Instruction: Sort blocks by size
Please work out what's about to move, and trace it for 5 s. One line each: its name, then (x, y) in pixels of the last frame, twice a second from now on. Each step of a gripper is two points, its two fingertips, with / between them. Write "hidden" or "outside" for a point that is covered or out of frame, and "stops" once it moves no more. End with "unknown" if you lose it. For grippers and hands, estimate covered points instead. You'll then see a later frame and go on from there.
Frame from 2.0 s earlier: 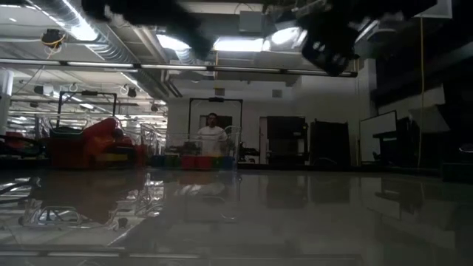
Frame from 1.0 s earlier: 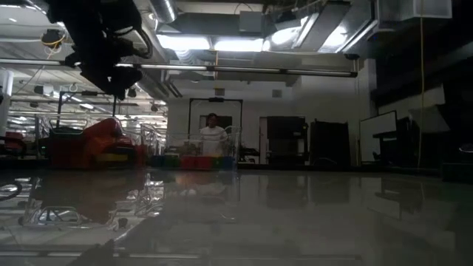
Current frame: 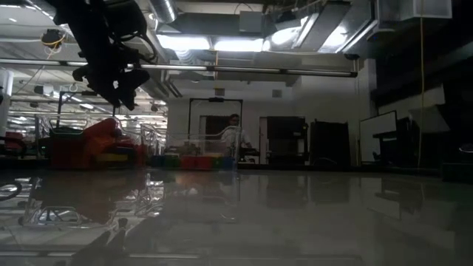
small blue block: hidden hidden hidden hidden (294, 137) (253, 94) (227, 92) (221, 140) (224, 162) stops
robot's left gripper: (120, 106)/(132, 109) (120, 106)/(132, 109) (120, 106)/(132, 109) (120, 106)/(132, 109) (122, 106)/(134, 108) (126, 105)/(138, 107) (136, 100)/(147, 101) stops
robot's right gripper: outside outside outside outside (317, 138)/(324, 141) (231, 73)/(238, 79) (229, 85)/(236, 90) (206, 92)/(217, 100) (203, 91)/(214, 100) (237, 50)/(241, 73) outside/(468, 38)

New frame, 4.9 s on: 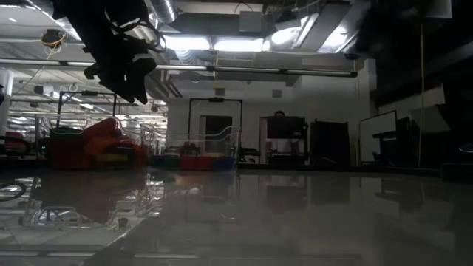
small blue block: hidden hidden hidden hidden hidden hidden (273, 129) (241, 109) (222, 109) (218, 145) (214, 163)
robot's left gripper: (134, 101)/(145, 102) (132, 102)/(144, 103) (132, 102)/(144, 103) (132, 102)/(144, 103) (132, 102)/(144, 103) (132, 102)/(144, 103) (133, 102)/(144, 103) (135, 99)/(145, 99) (133, 97)/(143, 93) (154, 96)/(162, 89) (189, 103)/(195, 96)
robot's right gripper: (416, 14)/(392, 58) outside outside outside outside outside (383, 145)/(388, 148) (199, 94)/(208, 97) (221, 98)/(229, 102) (218, 93)/(230, 102) (304, 91)/(314, 100)

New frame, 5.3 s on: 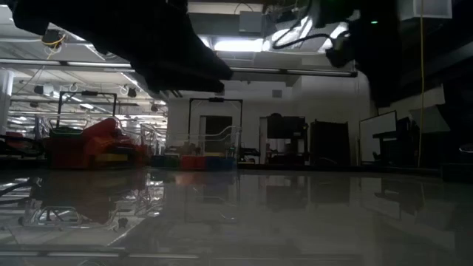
long green block: (460, 172) (460, 172) (460, 172) (460, 172) (460, 172) (460, 172) (459, 173) (440, 175) (346, 147) (292, 117) (279, 102)
robot's left gripper: (223, 86)/(230, 74) (225, 89)/(232, 77) (225, 88)/(233, 76) (225, 87)/(233, 75) (225, 87)/(233, 75) (224, 88)/(232, 76) (223, 87)/(229, 75) (223, 87)/(229, 75) (223, 80)/(231, 62) (223, 102)/(237, 79) (247, 97)/(260, 75)
robot's right gripper: (380, 103)/(386, 103) (471, 143)/(471, 133) outside outside (452, 162)/(472, 152) (447, 170)/(468, 160) (446, 183)/(470, 177) (435, 185)/(455, 182) (300, 138)/(314, 151) (267, 98)/(277, 113) (257, 77)/(265, 93)

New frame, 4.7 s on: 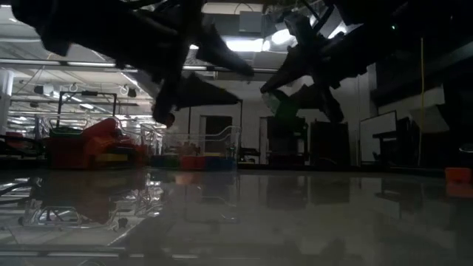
long green block: (284, 110) (276, 96) (268, 81) (268, 81) (267, 80) (265, 79) (256, 83) (163, 67) (142, 84) (121, 101) (106, 121)
robot's left gripper: (238, 99)/(252, 75) (250, 92)/(263, 71) (255, 91)/(269, 72) (254, 95)/(268, 76) (262, 88)/(276, 69) (265, 89)/(270, 82) (257, 94)/(263, 88) (166, 77)/(170, 76) (101, 99)/(108, 101) (93, 112)/(100, 114) (99, 111)/(111, 114)
robot's right gripper: (262, 88)/(271, 103) (254, 68)/(261, 85) (252, 61)/(259, 78) (252, 59)/(258, 76) (251, 57)/(258, 74) (251, 55)/(257, 73) (251, 39)/(259, 66) (298, 57)/(307, 71) (327, 99)/(338, 108) (345, 113)/(355, 119) (351, 115)/(360, 122)

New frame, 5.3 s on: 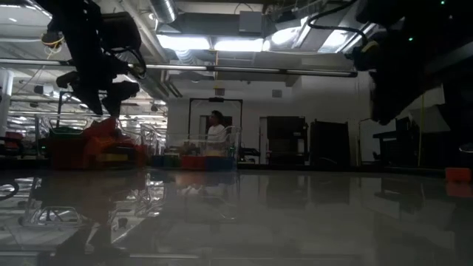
long orange block: (458, 174) (458, 174) (458, 174) (458, 174) (458, 174) (457, 175) (429, 174) (388, 173) (378, 173) stops
robot's left gripper: (102, 115)/(116, 119) (110, 114)/(124, 117) (109, 114)/(123, 117) (109, 114)/(123, 117) (112, 114)/(125, 117) stops
robot's right gripper: (374, 117)/(382, 121) (427, 140)/(448, 132) (439, 166)/(458, 151) (444, 160)/(460, 145) (455, 153)/(465, 140) (469, 161)/outside (448, 168)/(453, 160) (372, 156)/(380, 152) (348, 139)/(352, 136) (353, 138)/(355, 135) (343, 136)/(344, 131)

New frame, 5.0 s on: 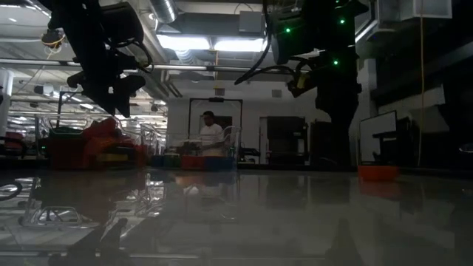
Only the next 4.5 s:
long orange block: (378, 173) (378, 173) (378, 173) (328, 156) (246, 126) (222, 115) (222, 118) (222, 120) stops
robot's left gripper: (115, 113)/(127, 116) (115, 113)/(127, 116) (115, 113)/(127, 116) (119, 113)/(131, 115) (159, 98)/(170, 85) (198, 105)/(210, 87) (210, 115)/(223, 97) (213, 121)/(226, 105) (216, 118)/(223, 109) (216, 118)/(222, 110)
robot's right gripper: (343, 136)/(344, 131) (382, 141)/(366, 136) (395, 171)/(374, 164) (375, 180)/(367, 179) (237, 131)/(238, 135) (218, 113)/(221, 117) (217, 118)/(221, 122) stops

